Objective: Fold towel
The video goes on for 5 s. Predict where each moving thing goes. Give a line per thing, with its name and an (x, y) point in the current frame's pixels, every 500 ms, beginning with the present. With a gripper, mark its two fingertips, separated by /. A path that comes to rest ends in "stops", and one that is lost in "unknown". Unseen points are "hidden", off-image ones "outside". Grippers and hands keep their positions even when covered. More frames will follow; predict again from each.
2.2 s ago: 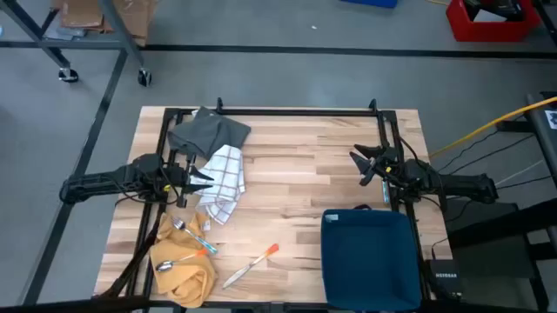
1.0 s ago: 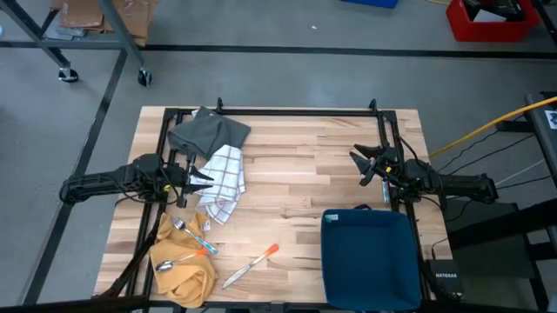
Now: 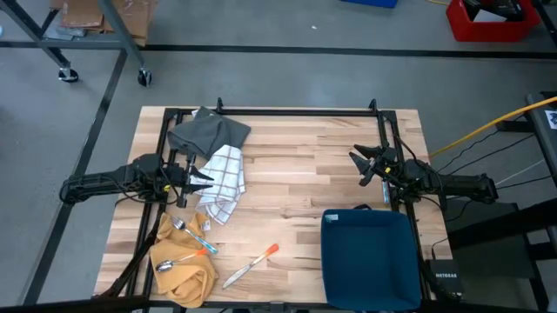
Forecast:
robot's left gripper: (215, 182)/(214, 187) (214, 173)/(213, 178) (189, 127)/(193, 131) (197, 130)/(200, 133) (210, 167)/(208, 171) (217, 178)/(216, 182) (200, 138)/(203, 140) (181, 118)/(184, 120) (181, 104)/(186, 106) (197, 86)/(202, 87) (200, 104)/(204, 106)
robot's right gripper: (348, 154)/(353, 147) (349, 152)/(354, 145) (358, 144)/(361, 138) (358, 141)/(361, 137) (358, 141)/(360, 138) (348, 157)/(348, 153) (343, 154)/(344, 151) (335, 151)/(338, 147) (332, 151)/(336, 145) stops

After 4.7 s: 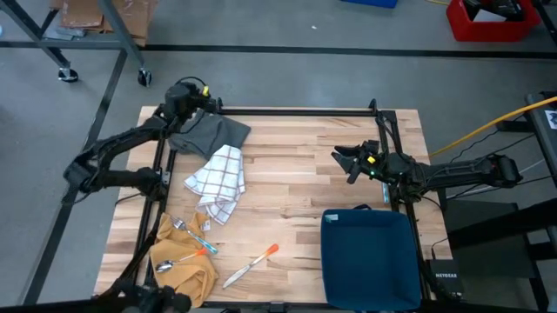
gray towel: (208, 134) (208, 134) (208, 134) (208, 134) (209, 133) (211, 130) (206, 126) (205, 120) (222, 106) (234, 115) (234, 118)
robot's left gripper: (200, 90)/(205, 91) (200, 104)/(204, 105) (201, 110)/(205, 112) (200, 112)/(204, 113) (204, 113)/(204, 113) (211, 97)/(211, 97) (221, 82)/(221, 82) (217, 68)/(217, 68) (222, 34)/(222, 34) (242, 54)/(242, 54) (244, 58)/(244, 58)
robot's right gripper: (331, 153)/(334, 148) (330, 155)/(334, 150) (330, 156)/(333, 150) (330, 157)/(333, 151) (330, 157)/(333, 151) (330, 156)/(333, 151) (335, 147)/(337, 141) (345, 135)/(348, 129) (344, 136)/(347, 129) (318, 141)/(324, 133) (283, 148)/(290, 140)

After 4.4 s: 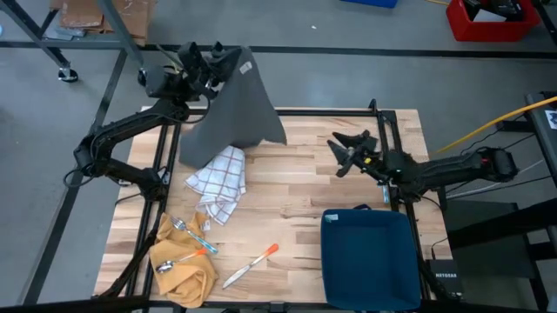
gray towel: (234, 115) (234, 117) (234, 120) (233, 122) (233, 122) (232, 123) (232, 123) (249, 110) (272, 80) (308, 93) (343, 107)
white checkered towel: (220, 183) (220, 183) (220, 183) (220, 183) (220, 183) (220, 183) (220, 183) (229, 189) (237, 190) stops
robot's left gripper: (241, 51)/(241, 51) (243, 57)/(243, 57) (245, 64)/(245, 64) (245, 65)/(245, 65) (245, 65)/(245, 65) (245, 66)/(245, 66) (245, 65)/(245, 65) (234, 46)/(234, 46) (204, 14)/(204, 14) (191, 11)/(191, 11) (187, 9)/(187, 9)
robot's right gripper: (326, 141)/(331, 133) (287, 146)/(293, 138) (282, 147)/(289, 140) (280, 153)/(286, 146) (279, 156)/(285, 149) (275, 156)/(280, 150) (276, 155)/(276, 155) (290, 124)/(290, 124) (330, 76)/(330, 76) (385, 55)/(385, 55) (400, 37)/(400, 37)

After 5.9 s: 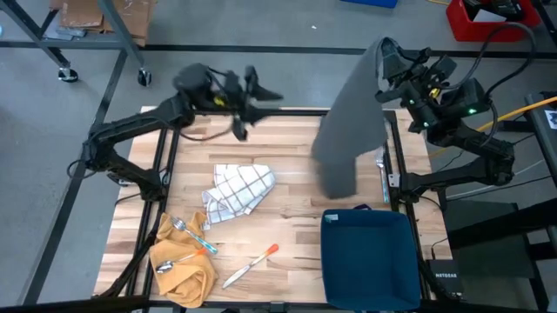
gray towel: (352, 123) (330, 127) (328, 125) (327, 123) (321, 120) (316, 118) (312, 116) (311, 116) (309, 117) (306, 120) (307, 122)
robot's left gripper: (283, 101)/(282, 112) (321, 159)/(317, 171) (327, 175)/(324, 185) (307, 128)/(310, 137) (317, 143)/(321, 152) (328, 143)/(333, 154) (324, 131)/(331, 140) (317, 126)/(325, 133) (296, 128)/(303, 135) (274, 109)/(279, 115) (260, 95)/(265, 101)
robot's right gripper: (383, 37)/(383, 37) (355, 44)/(355, 44) (354, 42)/(354, 42) (354, 42)/(354, 42) (353, 41)/(353, 41) (335, 47)/(335, 46) (321, 50)/(321, 50) (316, 55)/(316, 55) (321, 53)/(321, 53) (321, 55)/(321, 55) (326, 57)/(326, 57)

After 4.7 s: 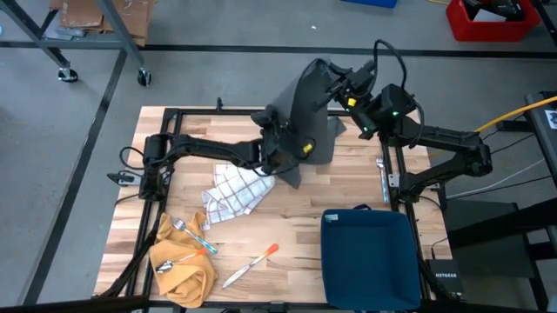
gray towel: (305, 122) (308, 122) (308, 122) (308, 123) (308, 123) (307, 123) (308, 121) (308, 118) (299, 117) (302, 98) (318, 88)
robot's left gripper: (269, 104)/(273, 109) (256, 92)/(262, 97) (292, 120)/(300, 128) (297, 125)/(305, 131) (299, 124)/(308, 129) (296, 122)/(304, 126) (296, 131)/(297, 132) (272, 129)/(272, 130) (249, 92)/(249, 92) (242, 51)/(242, 51) (236, 26)/(236, 26)
robot's right gripper: (320, 58)/(320, 58) (328, 54)/(328, 54) (328, 53)/(329, 53) (327, 54)/(327, 54) (324, 55)/(324, 55) (325, 54)/(325, 54) (328, 53)/(328, 53) (325, 56)/(325, 56) (331, 54)/(331, 54) (357, 43)/(357, 43) (393, 24)/(393, 24)

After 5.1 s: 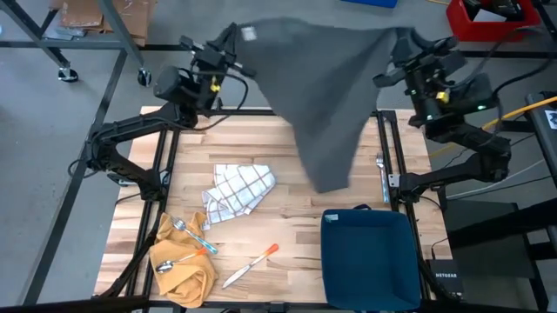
gray towel: (322, 86) (364, 104) (365, 112) (346, 112) (346, 111) (347, 110) (348, 112) (351, 117) (339, 118) (328, 117) (324, 113)
robot's left gripper: (232, 21)/(232, 21) (238, 22)/(238, 22) (285, 79)/(285, 80) (312, 125)/(314, 138) (322, 141)/(322, 152) (316, 116)/(319, 126) (287, 90)/(294, 97) (316, 124)/(324, 135) (329, 149)/(335, 162) (329, 135)/(335, 147) (316, 113)/(324, 122)
robot's right gripper: (403, 16)/(403, 16) (409, 2)/(409, 2) (401, 7)/(401, 7) (399, 8)/(399, 8) (397, 9)/(397, 9) (395, 10)/(395, 10) (392, 12)/(392, 12) (391, 12)/(391, 12) (375, 17)/(375, 17) (372, 18)/(372, 17) (357, 22)/(358, 22)

